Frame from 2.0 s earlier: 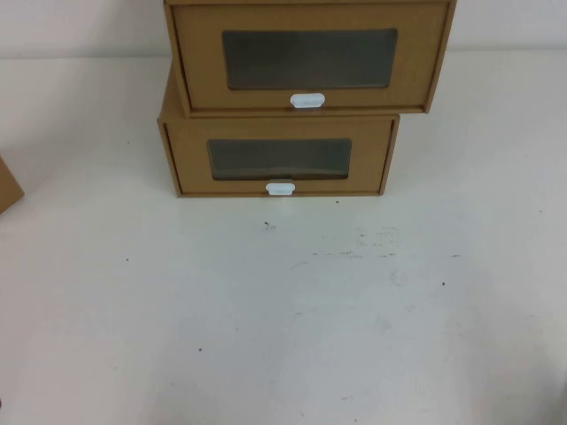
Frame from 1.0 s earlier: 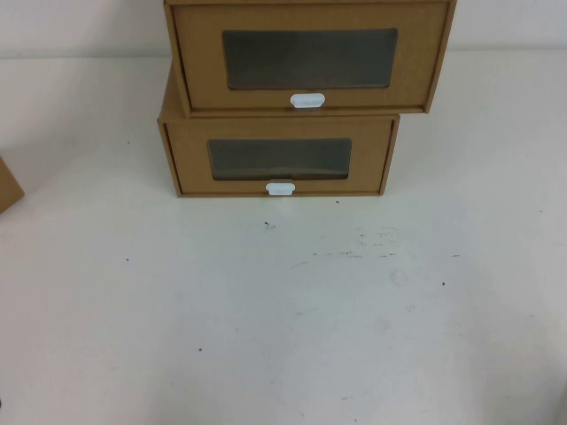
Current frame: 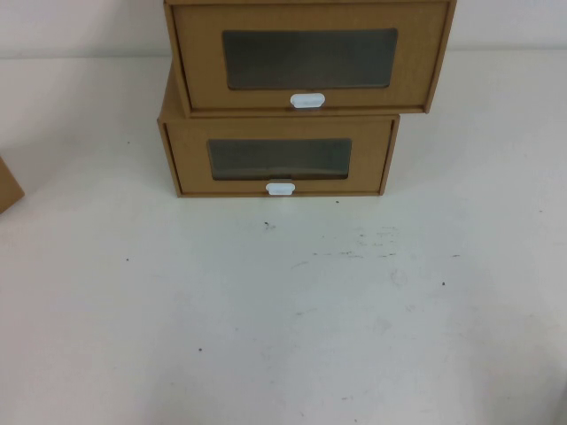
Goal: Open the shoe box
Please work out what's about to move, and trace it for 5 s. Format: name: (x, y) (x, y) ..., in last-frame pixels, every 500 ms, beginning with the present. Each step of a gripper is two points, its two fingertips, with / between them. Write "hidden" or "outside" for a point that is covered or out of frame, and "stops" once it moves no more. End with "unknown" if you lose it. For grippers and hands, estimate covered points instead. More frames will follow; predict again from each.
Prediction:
brown cardboard shoe box with windowed drawer: (307, 55) (307, 55) (307, 55) (307, 55) (307, 55) (307, 55) (307, 55) (306, 55) (299, 56) (291, 58) (291, 58)
right gripper: outside outside outside outside outside outside outside outside outside (489, 257)/(490, 244) (402, 252)/(404, 242)

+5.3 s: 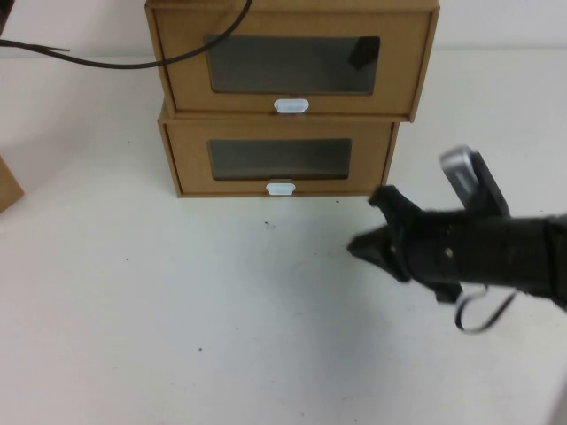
right gripper: (349, 250)/(353, 241) (352, 205)/(353, 195) (354, 161)/(354, 148) (376, 93)/(380, 79) (337, 162)/(346, 153) (292, 147)/(301, 140) (284, 127)/(295, 121) (288, 114)/(299, 107) (298, 98)/(308, 91) (291, 100)/(301, 93) (285, 103)/(295, 95)

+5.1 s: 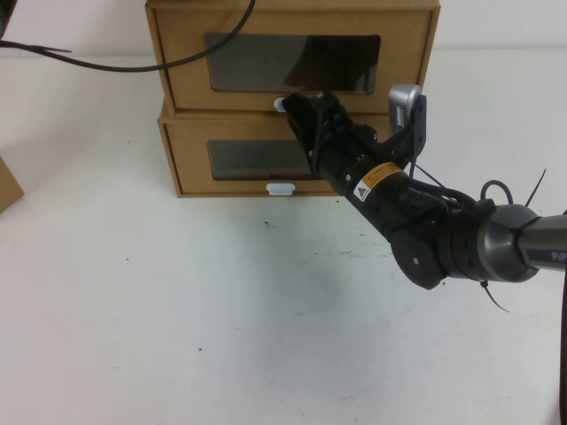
brown cardboard shoe box with windowed drawer: (292, 57) (292, 57) (290, 57) (286, 62) (293, 70) (310, 82) (316, 94) (320, 107) (320, 116) (323, 126) (316, 128)
right gripper: (283, 104)/(293, 96) (287, 107)/(296, 100) (284, 111)/(293, 104) (279, 123)/(287, 115) (286, 140)/(294, 132) (307, 165)/(314, 156) (314, 192)/(320, 183) (319, 220)/(325, 209) (319, 239)/(326, 226) (322, 259)/(329, 245) (312, 275)/(318, 262)

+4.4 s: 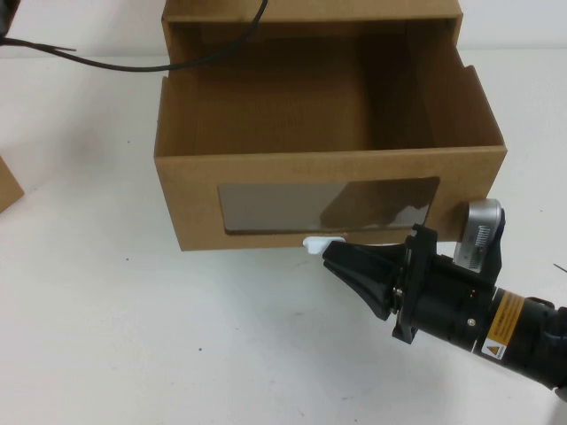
brown cardboard shoe box with windowed drawer: (324, 125) (317, 128) (312, 126) (310, 126) (310, 126) (308, 124) (304, 121) stops
right gripper: (324, 257)/(330, 243) (315, 266)/(322, 252) (300, 314)/(304, 300) (292, 340)/(295, 325) (310, 341)/(313, 322) (355, 311)/(360, 290) (395, 264)/(401, 241) (442, 227)/(451, 202) (497, 206)/(512, 177) (531, 193)/(548, 162) outside

